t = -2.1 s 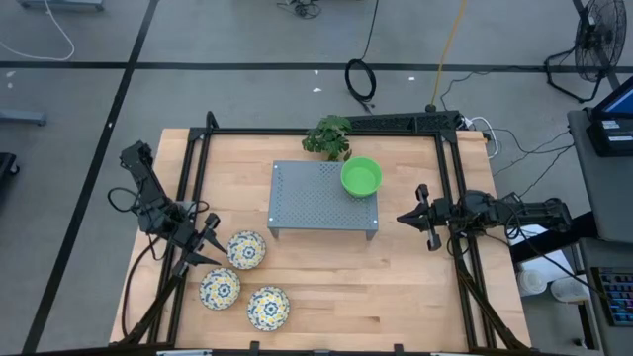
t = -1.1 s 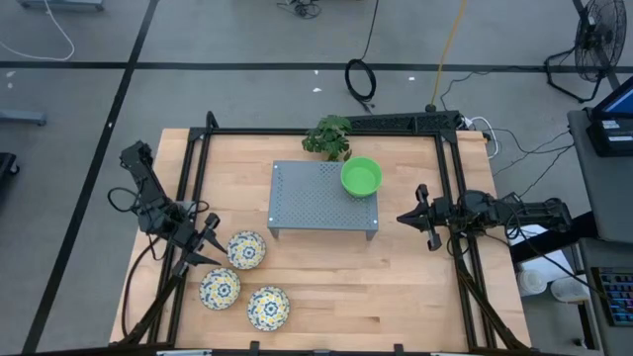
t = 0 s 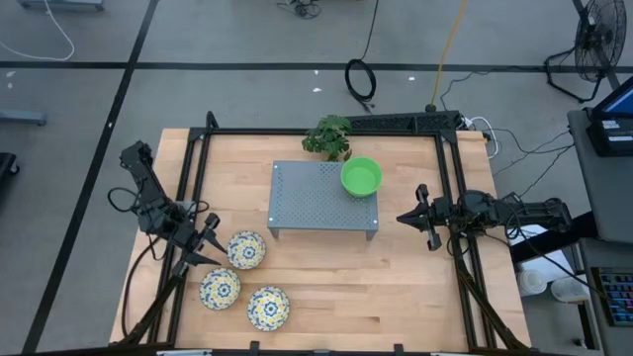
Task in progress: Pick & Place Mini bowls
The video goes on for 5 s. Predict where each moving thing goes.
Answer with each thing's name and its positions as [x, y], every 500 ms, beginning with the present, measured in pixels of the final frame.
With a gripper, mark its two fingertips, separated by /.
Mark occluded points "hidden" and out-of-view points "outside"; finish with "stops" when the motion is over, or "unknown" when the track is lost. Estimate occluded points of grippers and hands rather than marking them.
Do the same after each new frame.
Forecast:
robot's left gripper: [227, 254]/[221, 264] [227, 254]/[221, 264] [227, 254]/[221, 264] [227, 254]/[221, 264] [227, 254]/[221, 264] [223, 251]/[216, 261] [221, 247]/[214, 257] [228, 247]/[222, 256] [227, 213]/[225, 220] [230, 229]/[233, 235] [227, 239]/[232, 244]

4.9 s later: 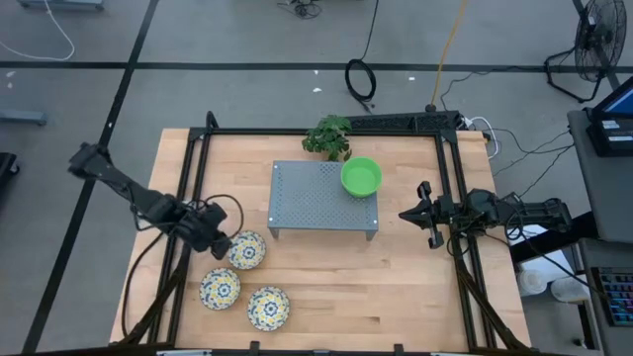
blue and yellow patterned mini bowl: [246, 249] [246, 249] [246, 249] [246, 249] [246, 249] [246, 249] [247, 250] [253, 245] [263, 228] [274, 212] [286, 201]
robot's left gripper: [227, 238]/[232, 243] [225, 242]/[231, 246] [227, 245]/[234, 249] [232, 242]/[238, 246] [236, 232]/[241, 238] [238, 229]/[240, 237] [239, 231]/[240, 234] [242, 233]/[242, 233] [251, 225]/[251, 225] [267, 187]/[267, 187] [289, 174]/[289, 174]

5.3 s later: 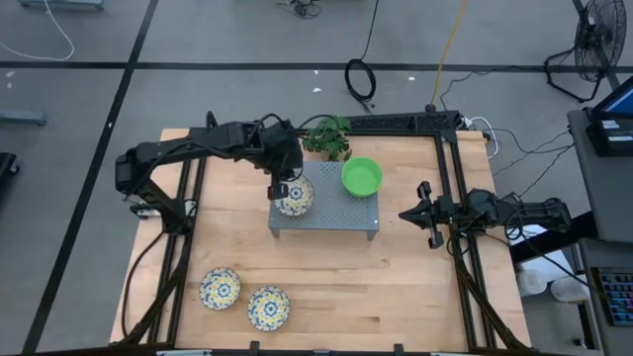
robot's left gripper: [293, 174]/[293, 174] [295, 173]/[295, 173] [295, 171]/[295, 174] [293, 165]/[294, 169] [286, 151]/[287, 155] [291, 140]/[292, 144] [288, 139]/[289, 143] [287, 150]/[289, 162] [284, 179]/[276, 194] [248, 204]/[244, 216] [218, 215]/[226, 223]

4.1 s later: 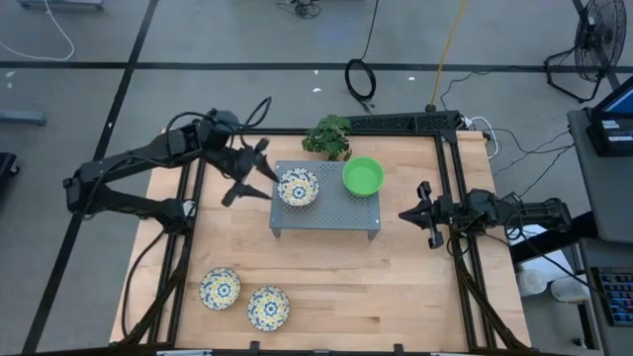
blue and yellow patterned mini bowl: [220, 289] [220, 289] [220, 289] [220, 289] [220, 289] [220, 289] [226, 270] [236, 254] [241, 249] stops
robot's left gripper: [279, 183]/[272, 197] [238, 209]/[238, 219] [217, 220]/[226, 228] [223, 254]/[230, 263] [210, 267]/[216, 273] [210, 272]/[215, 278] [215, 256]/[221, 260] [231, 231]/[236, 234] [222, 246]/[228, 249] [226, 244]/[232, 247] [226, 243]/[232, 246]

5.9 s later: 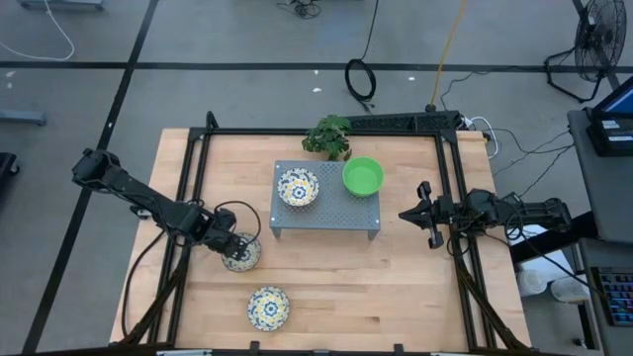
blue and yellow patterned mini bowl: [241, 252] [241, 252] [241, 252] [241, 252] [241, 252] [244, 254] [246, 255] [246, 254] [255, 236] [264, 217] [269, 206]
robot's left gripper: [227, 242]/[232, 245] [227, 242]/[232, 245] [227, 242]/[232, 245] [226, 240]/[232, 243] [226, 241]/[231, 244] [229, 244]/[229, 244] [230, 245]/[231, 245] [235, 243]/[235, 243] [250, 237]/[250, 237] [261, 215]/[261, 215] [269, 162]/[269, 162]

